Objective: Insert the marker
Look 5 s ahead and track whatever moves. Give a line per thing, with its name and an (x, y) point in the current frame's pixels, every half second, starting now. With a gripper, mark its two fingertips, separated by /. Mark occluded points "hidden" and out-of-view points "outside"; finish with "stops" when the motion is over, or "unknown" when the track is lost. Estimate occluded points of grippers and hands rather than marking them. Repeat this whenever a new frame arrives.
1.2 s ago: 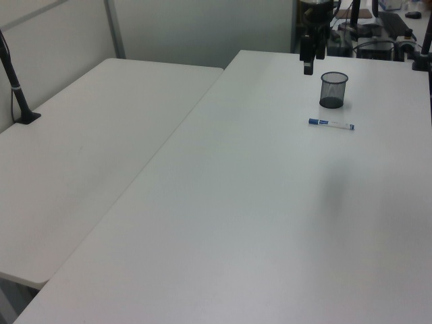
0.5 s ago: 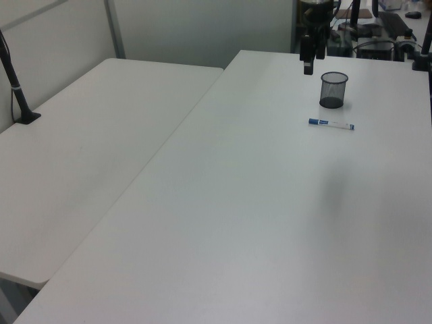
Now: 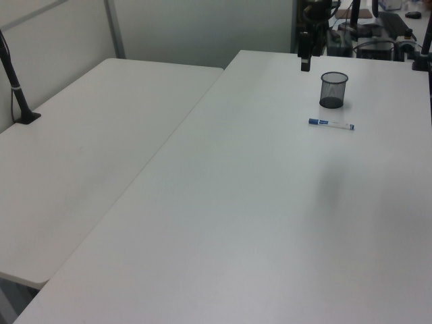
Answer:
blue and white marker: (331, 124) (331, 124) (331, 124) (331, 124) (331, 124) (329, 120) (319, 85) (322, 64) (324, 61) (325, 75) (331, 86)
gripper: (316, 57)/(305, 70) (320, 60)/(312, 73) (325, 77)/(317, 91) (328, 98)/(321, 112) (321, 120)/(318, 125) (318, 120)/(317, 123) (308, 81)/(306, 83) (311, 53)/(308, 56) (314, 53)/(311, 55) (316, 64)/(311, 67) (312, 61)/(298, 73)

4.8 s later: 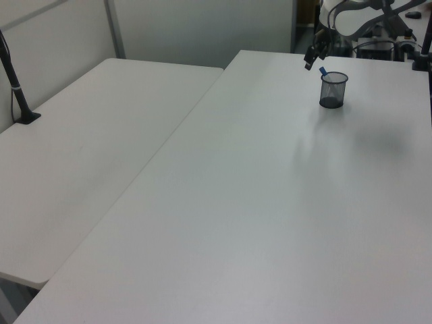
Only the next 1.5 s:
gripper: (320, 59)/(307, 69) (292, 73)/(281, 88) (303, 63)/(295, 80) (319, 59)/(311, 75)

